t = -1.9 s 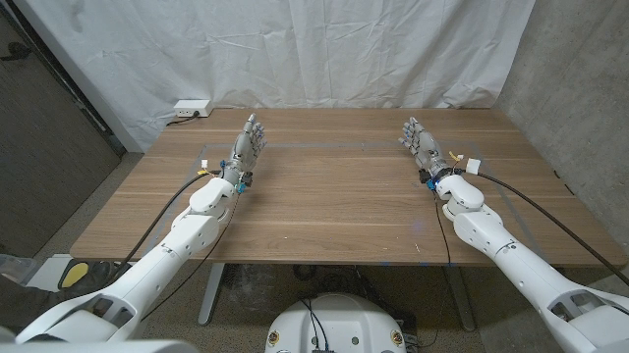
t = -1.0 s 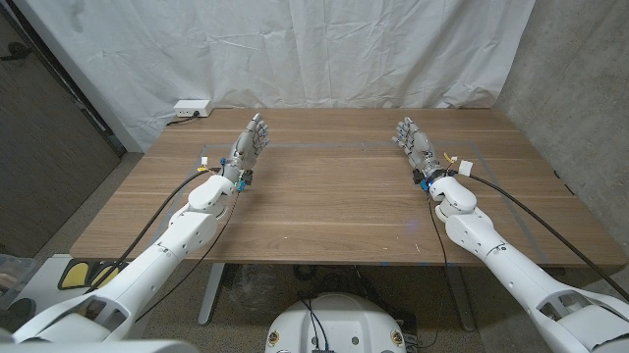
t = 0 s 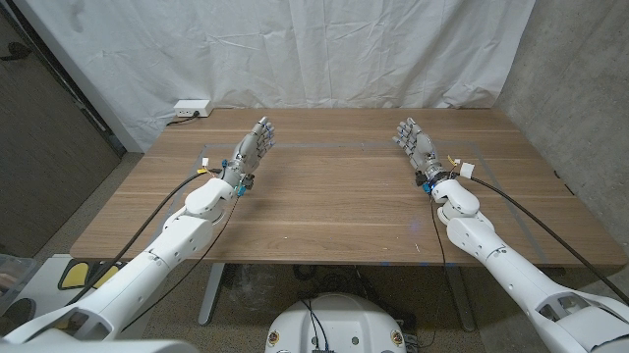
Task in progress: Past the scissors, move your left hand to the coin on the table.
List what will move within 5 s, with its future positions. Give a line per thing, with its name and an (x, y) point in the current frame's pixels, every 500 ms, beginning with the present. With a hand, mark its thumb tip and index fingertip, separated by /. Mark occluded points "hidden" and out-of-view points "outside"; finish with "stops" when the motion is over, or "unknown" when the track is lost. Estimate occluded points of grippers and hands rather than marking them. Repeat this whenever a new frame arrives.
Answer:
left robot hand: (265, 118)/(269, 123) (263, 122)/(267, 126) (260, 127)/(265, 129) (257, 131)/(262, 132) (254, 136)/(259, 137) (251, 139)/(257, 140) (249, 142)/(255, 143) (247, 146)/(253, 145) (246, 149)/(250, 148) (242, 153)/(246, 152) (239, 155)/(241, 154)
right robot hand: (409, 119)/(401, 123) (411, 119)/(402, 123) (414, 120)/(404, 124) (416, 120)/(406, 124) (416, 120)/(406, 124) (417, 120)/(407, 124) (418, 120)/(408, 124) (419, 118)/(410, 122) (422, 114)/(412, 118) (424, 109)/(414, 113) (425, 108)/(416, 112)

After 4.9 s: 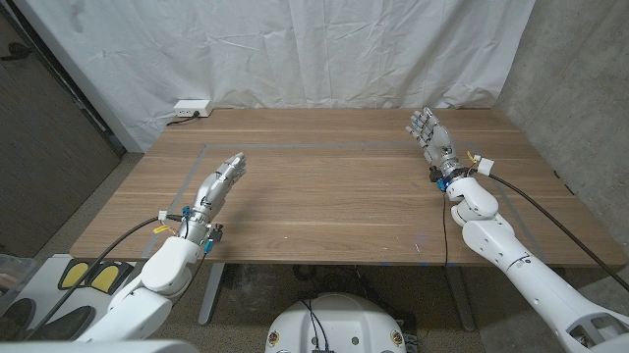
left robot hand: (241, 155)/(243, 154) (233, 157)/(234, 156) (225, 163)/(225, 160) (217, 168)/(217, 165) (211, 172)/(209, 167) (204, 175)/(201, 169) (206, 175)/(200, 168) (207, 176)/(198, 167) (207, 174)/(194, 164) (207, 171)/(191, 162) (207, 173)/(188, 163)

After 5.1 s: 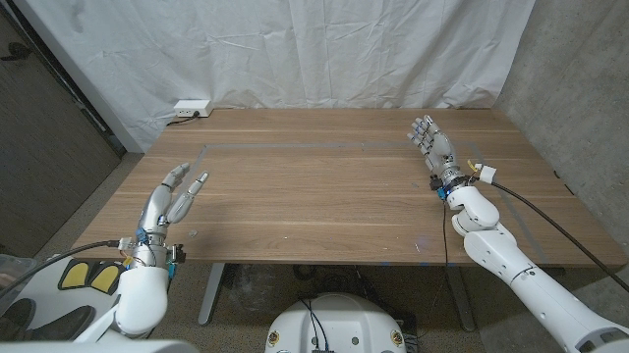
left robot hand: (207, 174)/(188, 164) (205, 178)/(183, 170) (211, 183)/(187, 175) (215, 186)/(188, 176) (212, 190)/(184, 178) (213, 196)/(183, 182) (212, 198)/(179, 184) stops
right robot hand: (428, 116)/(418, 120) (430, 116)/(421, 119) (435, 115)/(426, 119) (438, 117)/(429, 121) (439, 119)/(429, 122) (443, 118)/(432, 122) (445, 119)/(434, 123) (447, 121)/(436, 124) stops

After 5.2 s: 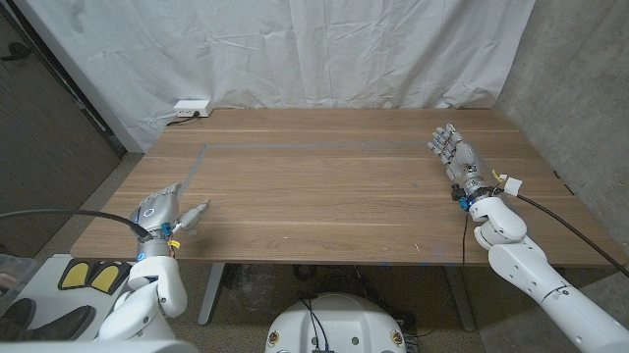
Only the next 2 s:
left robot hand: (209, 201)/(181, 183) (208, 205)/(181, 186) (211, 210)/(185, 190) (213, 214)/(188, 195) (214, 220)/(189, 200)

